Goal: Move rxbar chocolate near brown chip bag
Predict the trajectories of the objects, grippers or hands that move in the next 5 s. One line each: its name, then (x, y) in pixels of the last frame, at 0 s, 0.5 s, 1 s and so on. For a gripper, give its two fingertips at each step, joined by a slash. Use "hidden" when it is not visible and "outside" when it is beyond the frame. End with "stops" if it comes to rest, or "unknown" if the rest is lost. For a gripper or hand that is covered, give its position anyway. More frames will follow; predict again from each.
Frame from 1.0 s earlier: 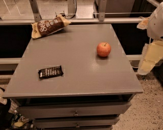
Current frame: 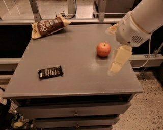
black rxbar chocolate bar: (51, 72) (51, 72) (51, 72) (51, 72) (51, 72) (51, 72) (51, 72) (51, 72) (51, 70) (52, 68) (55, 58)
robot gripper with yellow fingers: (111, 74)/(106, 31) (93, 78)/(89, 39) (82, 80)/(78, 44) (78, 80)/(74, 46) (68, 81)/(64, 50) (60, 83)/(57, 53) (55, 84)/(52, 57) (54, 81)/(51, 59) (50, 73)/(49, 64) (51, 71)/(50, 62) (54, 61)/(52, 53)

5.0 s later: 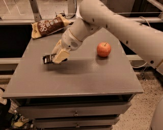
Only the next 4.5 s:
black rxbar chocolate bar: (55, 58) (61, 48) (66, 40) (71, 32) (73, 29) (75, 27) (76, 26) (77, 26) (78, 28) (78, 28)
robot gripper with yellow fingers: (54, 61)/(52, 53) (60, 51)/(59, 43) (65, 43)/(64, 35) (69, 35)/(70, 28) (72, 31)/(73, 24) (73, 30)/(74, 23) (75, 28)/(76, 22) (76, 28)/(77, 23) (76, 30)/(78, 24) (76, 30)/(78, 25)

